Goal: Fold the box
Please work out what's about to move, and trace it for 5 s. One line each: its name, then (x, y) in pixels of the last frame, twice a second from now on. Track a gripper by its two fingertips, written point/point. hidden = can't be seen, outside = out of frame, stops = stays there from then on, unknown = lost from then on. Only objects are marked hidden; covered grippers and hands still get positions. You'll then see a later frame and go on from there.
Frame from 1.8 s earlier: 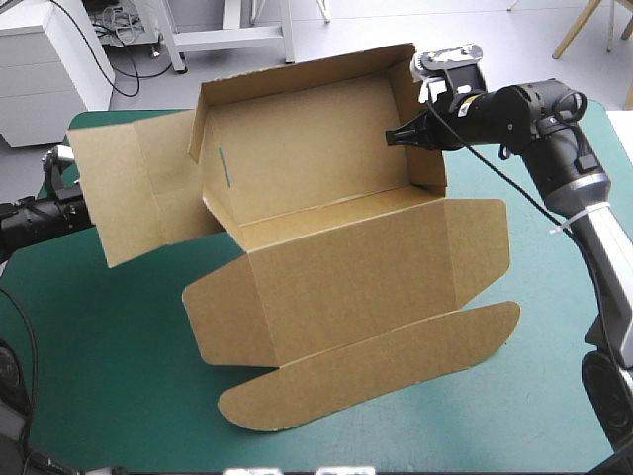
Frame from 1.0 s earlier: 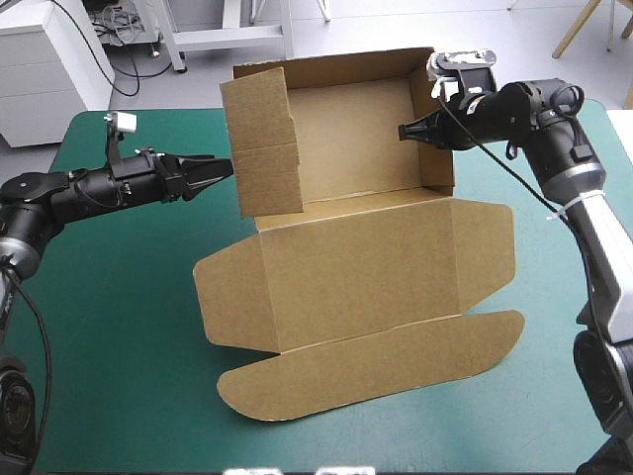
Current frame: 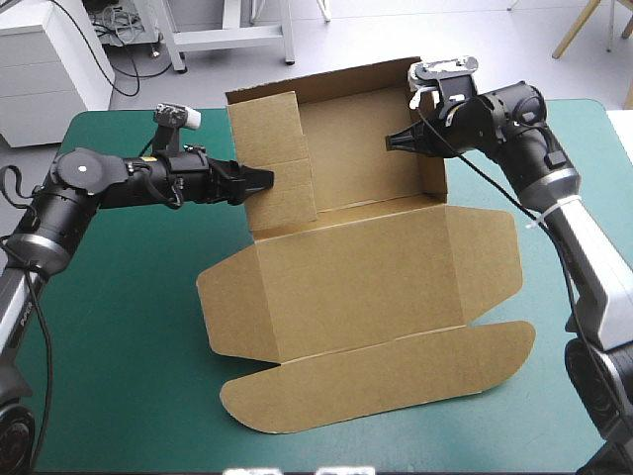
brown cardboard box: (352, 242) (344, 244) (336, 245) (333, 259) (339, 295) (338, 314) stops
left gripper: (273, 183)/(272, 175) (255, 178)/(256, 173) (237, 173)/(240, 171) (233, 180)/(237, 180) (251, 205)/(256, 205) (250, 222)/(278, 227) (239, 215)/(288, 225) (226, 148)/(277, 157) (183, 112)/(238, 119) (117, 175)/(170, 194) (79, 257)/(135, 268)
right gripper: (426, 147)/(431, 146) (421, 153)/(426, 152) (416, 158)/(421, 157) (413, 174)/(418, 173) (416, 208)/(420, 208) (404, 228)/(430, 225) (383, 226)/(437, 222) (393, 195)/(448, 189) (412, 201)/(468, 196) (401, 214)/(455, 207) (392, 225)/(446, 220)

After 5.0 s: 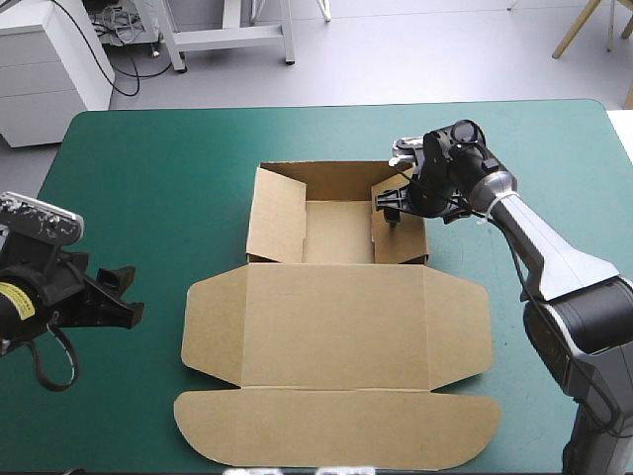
brown cardboard box: (336, 312) (336, 312) (338, 312) (418, 297) (497, 282) (574, 267) stops
left gripper: (77, 261)/(133, 272) (71, 263)/(126, 276) (71, 263)/(125, 276) (53, 261)/(107, 272) (36, 258)/(90, 267) (19, 256)/(73, 264) (12, 276)/(68, 280) (37, 322)/(89, 326) (68, 335)/(114, 336) (128, 339)/(133, 342) (123, 341)/(130, 344)
right gripper: (392, 226)/(445, 221) (387, 235)/(436, 233) (409, 234)/(415, 233) outside outside outside outside (571, 189)/(625, 193) (534, 252)/(585, 254) (538, 299)/(545, 298) (542, 323)/(550, 321)

